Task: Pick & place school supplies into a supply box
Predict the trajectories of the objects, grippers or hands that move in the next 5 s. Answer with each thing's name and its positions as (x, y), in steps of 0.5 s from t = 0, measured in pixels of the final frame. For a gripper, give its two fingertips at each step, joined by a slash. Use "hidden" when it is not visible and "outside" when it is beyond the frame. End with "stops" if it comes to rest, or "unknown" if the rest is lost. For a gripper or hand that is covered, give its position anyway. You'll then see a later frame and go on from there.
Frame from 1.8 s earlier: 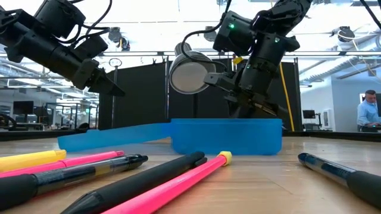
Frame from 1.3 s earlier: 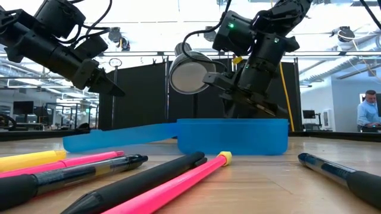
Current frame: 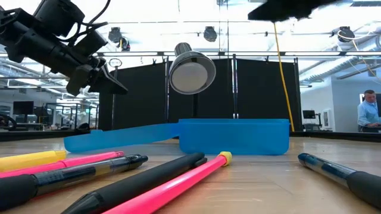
robot's left gripper: (134, 87)/(134, 87) (136, 76)/(136, 75) (134, 65)/(134, 64) outside outside outside (94, 90)/(107, 84) (56, 131)/(87, 134) (45, 171)/(79, 176) (41, 190)/(58, 199) (67, 182)/(71, 184)
robot's right gripper: (250, 9)/(250, 9) (281, 44)/(281, 44) (292, 49)/(292, 49) (293, 50)/(293, 50) (295, 45)/(295, 45) stops

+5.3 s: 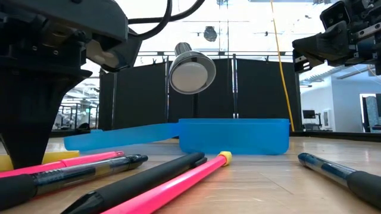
yellow highlighter: (33, 159) (40, 112) (45, 84) (211, 11) (214, 63) (218, 112) (221, 137) (227, 144) stops
robot's left gripper: (76, 167)/(81, 170) (83, 145)/(88, 147) (110, 34)/(115, 31) (195, 10)/(202, 5) (237, 59)/(242, 57) (219, 112)/(223, 111) (211, 115)/(211, 114) (194, 43)/(198, 39) outside (135, 108)/(151, 98) (138, 139)/(158, 132)
robot's right gripper: (295, 48)/(295, 48) (295, 48)/(295, 48) (296, 49)/(296, 49) (295, 48)/(295, 48) (296, 53)/(296, 53) (296, 54)/(296, 54) (297, 56)/(297, 56) (297, 56)/(297, 56) (296, 52)/(296, 52) (294, 38)/(294, 38) (295, 48)/(295, 48)

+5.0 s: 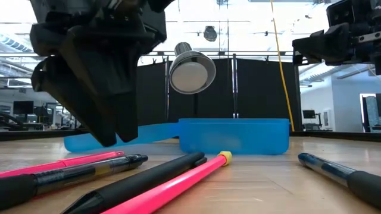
pink highlighter: (57, 165) (57, 165) (57, 160) (58, 160) (58, 159) (95, 118) (142, 67) (193, 65) (209, 99) (205, 119) (208, 128)
black gel pen with clear barrel: (67, 177) (67, 177) (74, 172) stops
robot's left gripper: (138, 139)/(158, 132) (119, 146)/(139, 140) (101, 182)/(122, 183) (86, 182)/(88, 192) (109, 180)/(109, 185) (139, 148)/(141, 149) (191, 69)/(196, 66) (212, 68)/(217, 67) (221, 94)/(225, 92) (210, 117)/(215, 115) (211, 127)/(215, 125)

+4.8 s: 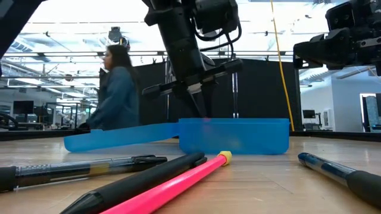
pink highlighter: (207, 121) (210, 139) (208, 142) stops
robot's left gripper: (211, 118)/(215, 116) (213, 134)/(217, 133) (210, 133)/(221, 129) (214, 108)/(226, 103) outside (137, 13)/(137, 13) (149, 69)/(149, 68) (152, 18)/(153, 18) (153, 83)/(154, 83) (187, 94)/(210, 84) (130, 168)/(147, 178)
robot's right gripper: (297, 54)/(297, 54) (297, 54)/(297, 54) (297, 54)/(297, 54) (297, 54)/(297, 54) (301, 53)/(301, 53) (303, 64)/(303, 64) (299, 44)/(299, 44) stops

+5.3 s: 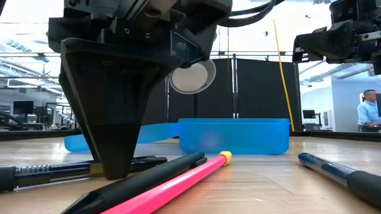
yellow highlighter: (227, 144) (227, 144) (227, 144) (227, 144) (227, 144) (227, 144) (227, 144) (222, 144) (217, 144) stops
black gel pen with clear barrel: (74, 171) (78, 170) (79, 165) (91, 129) (138, 46) (167, 78) (197, 111) (207, 131) (206, 141) stops
robot's left gripper: (143, 175)/(160, 185) (152, 182)/(156, 184) (152, 146)/(155, 148) (146, 130)/(149, 130) (191, 47)/(195, 45) (221, 73)/(224, 72) (221, 111)/(223, 110) (210, 130)/(213, 130) (203, 119)/(215, 118) (211, 54)/(223, 48) outside

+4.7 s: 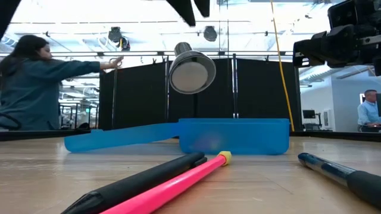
black gel pen with clear barrel: (344, 175) (344, 175) (344, 175) (344, 175) (343, 171) (342, 158) (340, 146) (334, 145) (321, 161) (309, 176) (308, 190)
pink pencil with yellow cap: (169, 190) (169, 190) (169, 190) (169, 190) (169, 190) (169, 190) (169, 190) (167, 190) (162, 190) (158, 190) (157, 190)
robot's left gripper: (203, 25)/(215, 17) (190, 0)/outside (106, 23)/(102, 23) (85, 46)/(84, 46) (97, 49)/(97, 48) (111, 57)/(111, 57) (112, 76)/(112, 76) (112, 83)/(112, 84) (110, 91)/(110, 92) (112, 91)/(111, 91) (113, 93)/(113, 94)
robot's right gripper: (300, 50)/(300, 50) (298, 48)/(298, 48) (290, 43)/(290, 43) outside outside (350, 55)/(350, 55) (303, 98)/(330, 112) (286, 153)/(333, 171) (274, 139)/(309, 156) (221, 71)/(244, 91) (246, 153)/(275, 164)

